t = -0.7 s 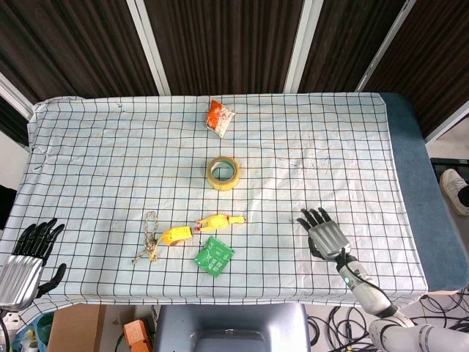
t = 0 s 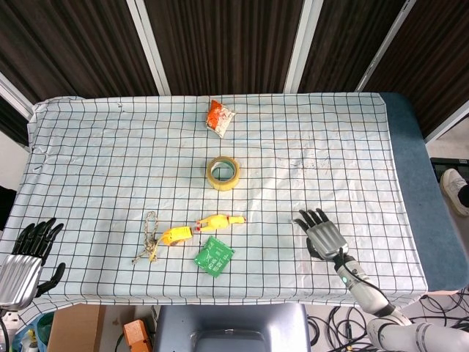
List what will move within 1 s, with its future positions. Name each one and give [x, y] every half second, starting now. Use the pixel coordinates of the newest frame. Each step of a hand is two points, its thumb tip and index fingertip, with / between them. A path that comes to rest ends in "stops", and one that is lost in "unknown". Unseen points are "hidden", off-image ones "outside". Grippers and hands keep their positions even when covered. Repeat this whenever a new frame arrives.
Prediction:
right hand: [309, 239]/[295, 220] [313, 244]/[300, 225] [356, 259]/[344, 230]

